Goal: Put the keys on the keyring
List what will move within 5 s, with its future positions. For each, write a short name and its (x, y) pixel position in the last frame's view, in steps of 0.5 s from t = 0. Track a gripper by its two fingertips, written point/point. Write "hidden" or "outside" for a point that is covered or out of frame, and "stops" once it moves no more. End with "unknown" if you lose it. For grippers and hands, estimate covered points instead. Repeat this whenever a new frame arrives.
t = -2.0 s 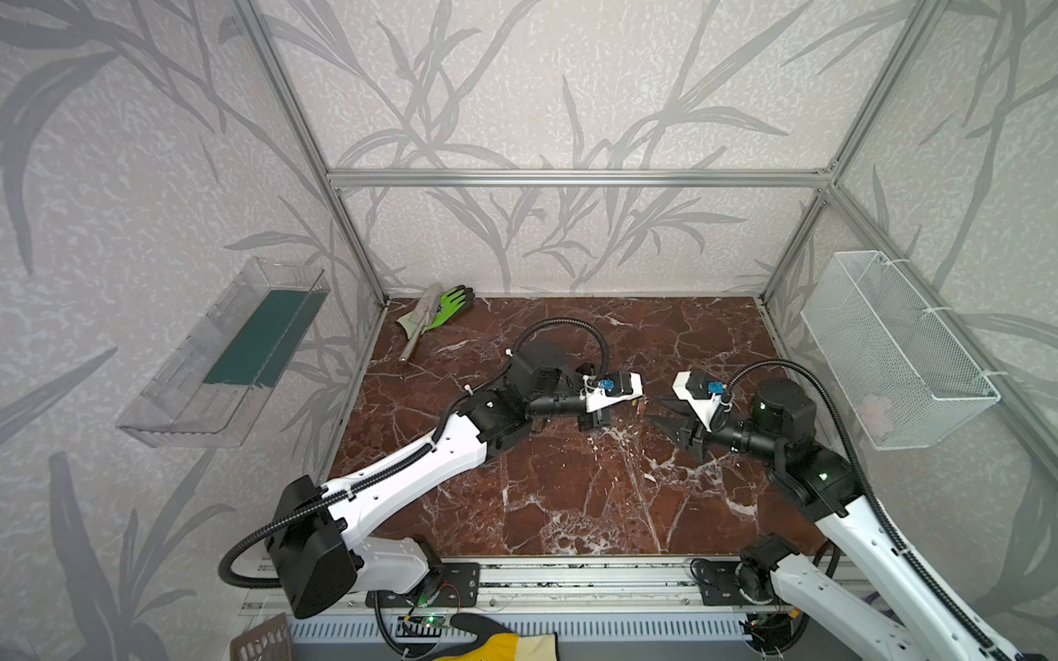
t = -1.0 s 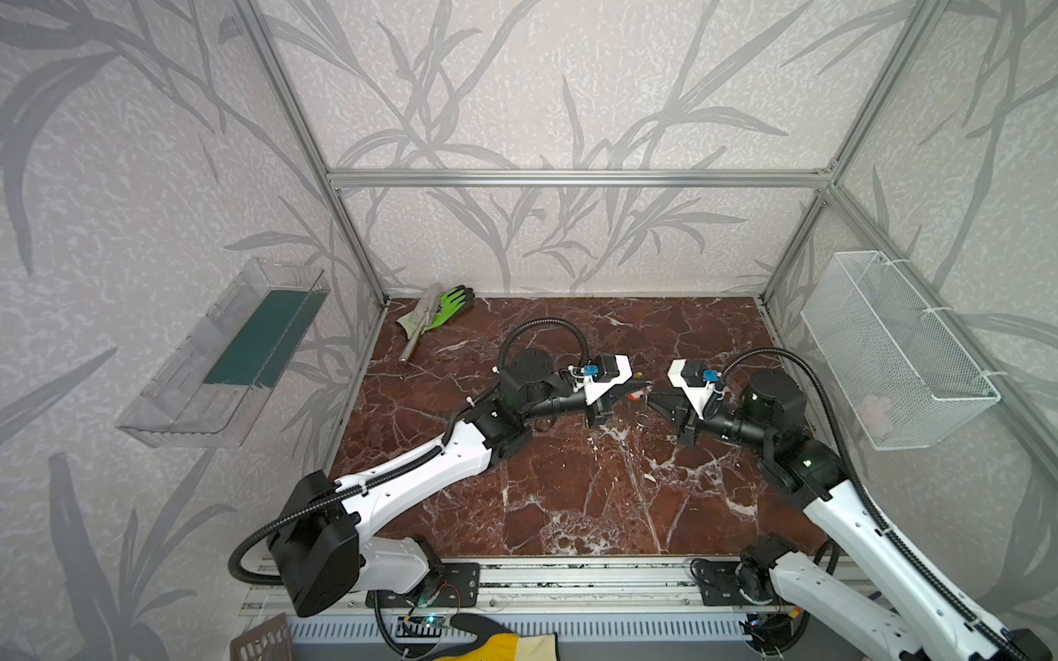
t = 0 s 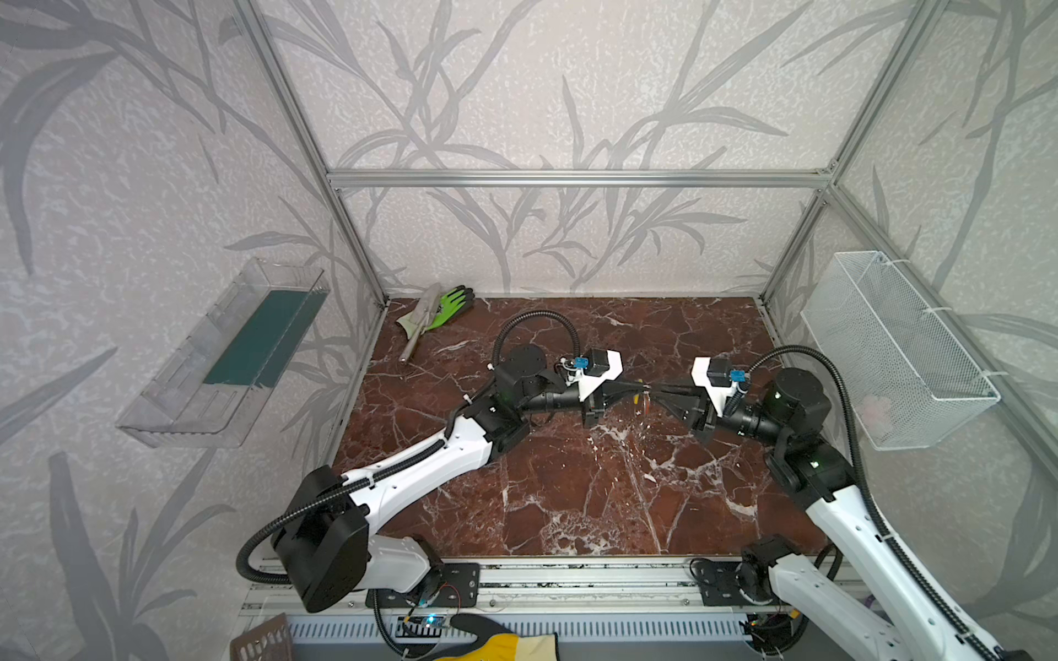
metal keyring with yellow sleeve: (638, 397) (641, 395) (648, 397) (646, 407) hidden hidden (646, 402) (645, 390) (648, 380) (651, 370) (652, 369)
left gripper: (641, 385)/(641, 390) (643, 385)/(643, 390) (640, 390)/(640, 397) (643, 402)/(643, 408) (650, 408)/(650, 415) (648, 403)/(648, 409) (646, 395)/(646, 402) (651, 377)/(651, 383) (655, 372)/(655, 377) stops
right gripper: (650, 388)/(650, 395) (646, 390)/(646, 395) (655, 395)/(655, 400) (651, 405)/(651, 410) (658, 405)/(658, 411) (658, 402)/(655, 414) (658, 398)/(653, 415) (679, 392)/(668, 411) (671, 382)/(663, 398) (660, 382)/(655, 393) (660, 384)/(658, 393)

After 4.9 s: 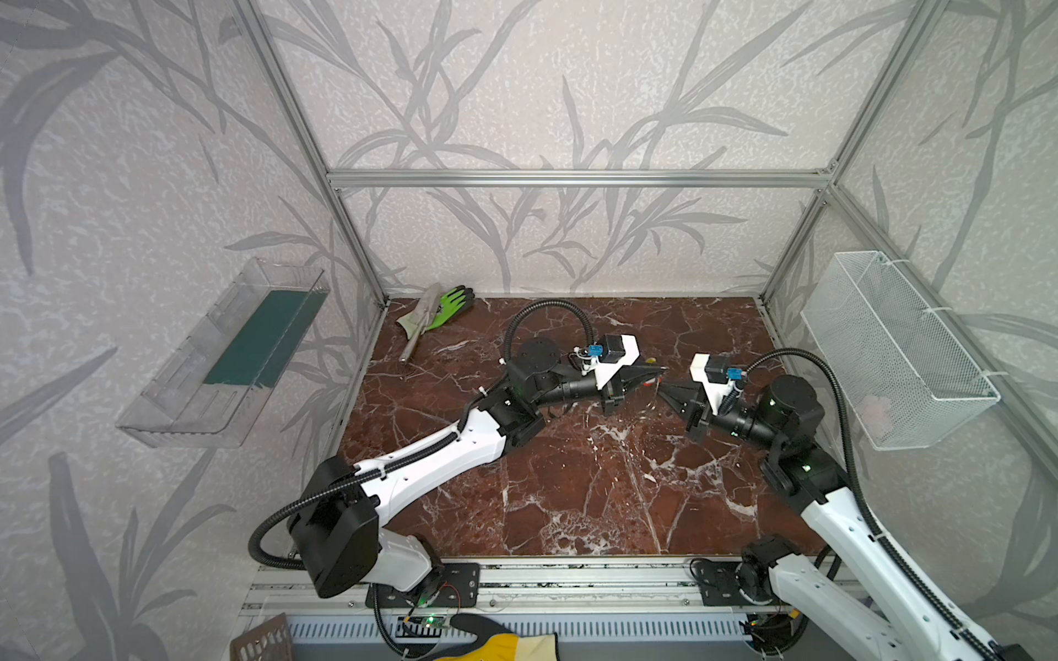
metal keyring with yellow sleeve: (651, 369) (655, 373) (645, 360) (658, 373) (660, 378) (660, 385) (660, 388) hidden hidden hidden (660, 385)
key with red tag: (655, 382) (653, 385) (656, 388) (660, 395) (656, 397) (662, 405) (665, 412) (662, 416) (659, 421) (660, 414) (662, 398)
left gripper: (661, 369)/(661, 373) (666, 367)/(666, 372) (660, 367)/(660, 372) (660, 375)/(660, 380) (661, 375)/(661, 380) (655, 370)/(651, 379) (652, 372)/(646, 383) (654, 386)/(651, 395) (656, 399)/(655, 407) (658, 396)/(658, 403) (661, 381)/(661, 388)
right gripper: (660, 385)/(658, 392) (663, 382)/(658, 397) (688, 382)/(678, 398) (668, 378)/(665, 388) (665, 378)/(663, 385) (667, 387)/(666, 392) (668, 394)/(668, 399) (667, 398)/(667, 404) (666, 403)/(666, 409) (671, 400)/(667, 411) (679, 393)/(669, 411)

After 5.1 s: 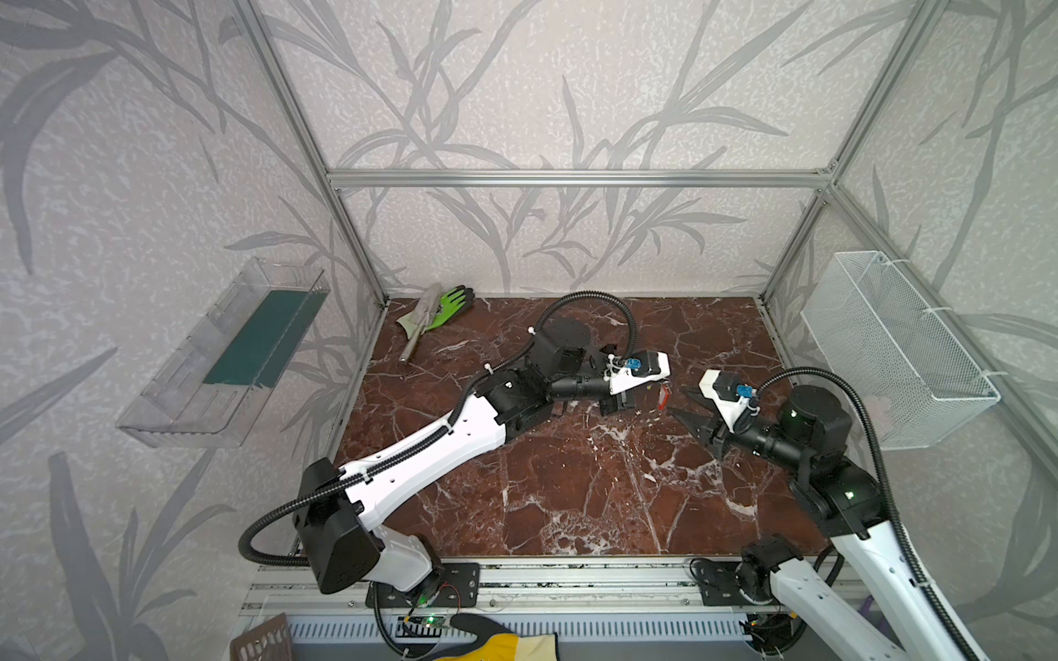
metal keyring with yellow sleeve: (660, 385) (665, 381) (670, 377) (674, 373) (663, 383) (667, 380) (645, 378) (595, 401) (590, 413) (608, 424) (640, 449)
key with red tag: (663, 395) (662, 388) (663, 383) (663, 380) (670, 388) (671, 385) (665, 386) (594, 403) hidden hidden (671, 473)
left gripper: (661, 378)/(661, 385) (667, 371)/(667, 377) (674, 366)/(674, 371) (676, 363)/(676, 368) (674, 364)/(674, 369) (664, 373)/(662, 380) (639, 370)/(638, 378) (575, 357)/(570, 371) (544, 356)/(538, 373) (532, 366)/(527, 381) (526, 374)/(521, 387)
right gripper: (681, 392)/(670, 411) (676, 388)/(671, 399) (670, 385)/(669, 391) (666, 384)/(665, 389) (673, 388)/(672, 394) (674, 388)/(673, 394) (672, 388)/(670, 393) (610, 399)/(613, 407) (596, 413)/(600, 421) (633, 438)/(640, 446) (666, 454)/(673, 461)

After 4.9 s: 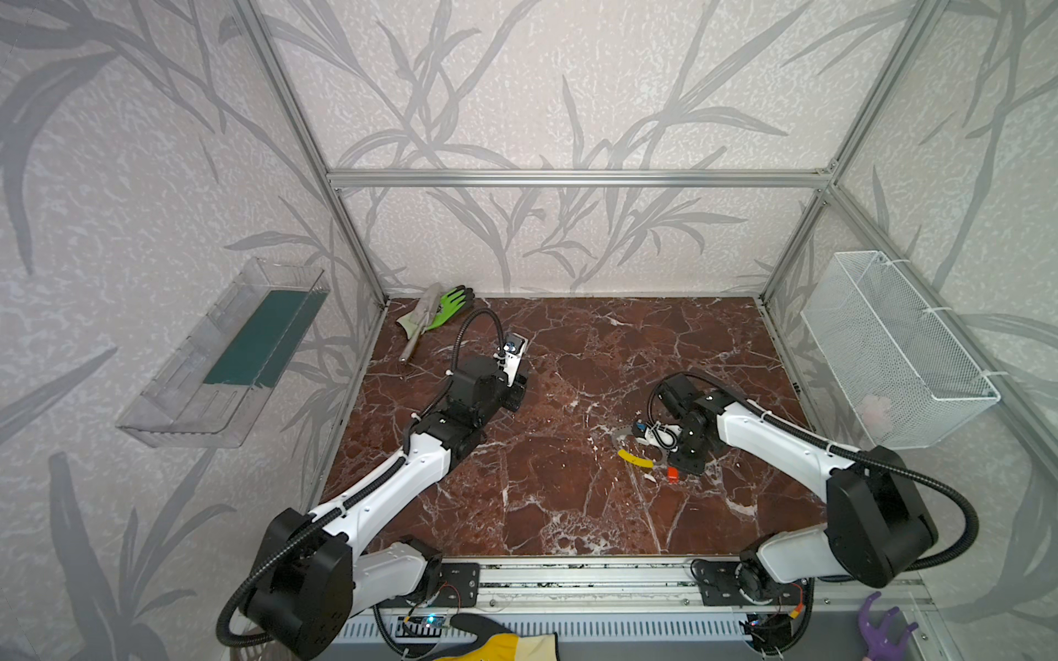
metal keyring with yellow sleeve: (640, 449) (641, 448) (641, 448) (641, 448) (641, 448) (641, 448) (632, 437) (637, 445) (630, 452) (621, 453) (617, 448)
key with red tag: (671, 473) (672, 473) (673, 473) (673, 473) (673, 473) (673, 473) (662, 459) (640, 451) hidden hidden hidden
left gripper: (531, 373)/(526, 387) (497, 380)/(490, 387) (482, 391)/(471, 394) (482, 389)/(471, 394) (486, 388)/(474, 393) (488, 388)/(478, 393) (509, 379)/(501, 390) (569, 393)/(555, 403) (600, 425)/(592, 432) (619, 433)/(615, 438) (623, 432)/(620, 436)
right gripper: (668, 458)/(674, 464) (657, 430)/(663, 438) (649, 425)/(657, 433) (644, 425)/(654, 432) (639, 423)/(649, 430) (633, 426)/(643, 433) (635, 417)/(643, 427) (636, 421)/(639, 428) (634, 424)/(635, 429) stops

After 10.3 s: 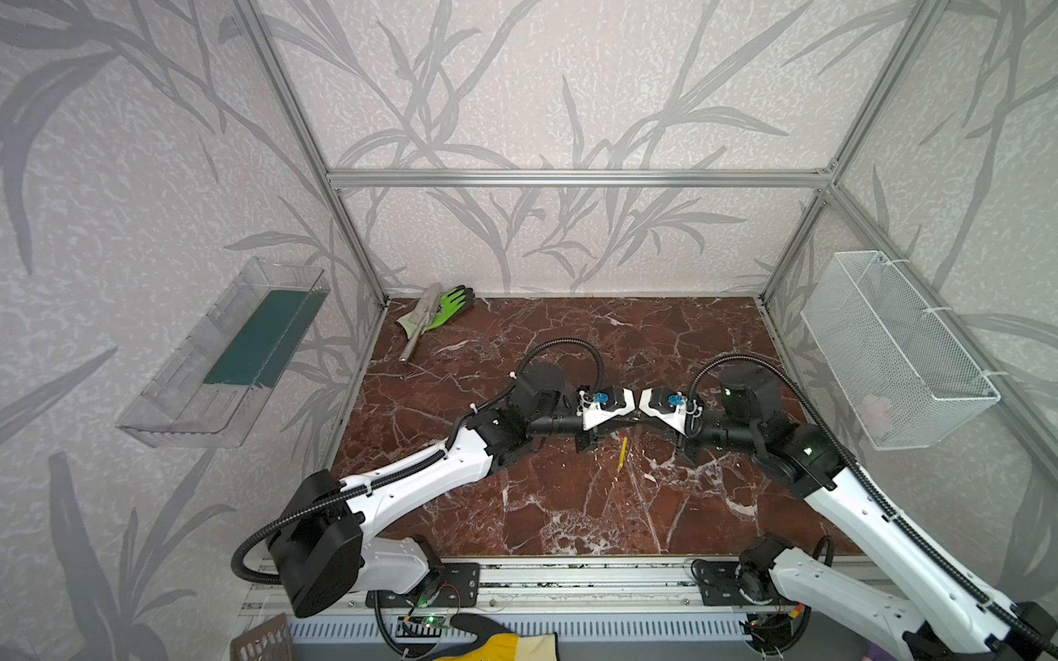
metal keyring with yellow sleeve: (625, 445) (635, 433) (639, 427) (642, 426) (642, 428) (643, 430) (642, 435) (642, 439) (644, 436) (648, 426) (646, 423)
left gripper: (636, 418)/(633, 423) (641, 410)/(640, 415) (645, 407)/(644, 412) (644, 408)/(644, 413) (641, 410)/(640, 415) (638, 411)/(636, 416) (641, 412)/(639, 417) (644, 412)/(642, 417) (648, 406)/(646, 411) (656, 397)/(654, 402) (660, 388)/(660, 393)
right gripper: (636, 418)/(636, 425) (661, 410)/(658, 421) (657, 409)/(656, 417) (655, 407)/(655, 414) (656, 406)/(656, 412) (656, 405)/(656, 410) (653, 408)/(653, 413) (649, 409)/(649, 414) (652, 408)/(652, 413) (669, 406)/(667, 413) (665, 395)/(661, 407)

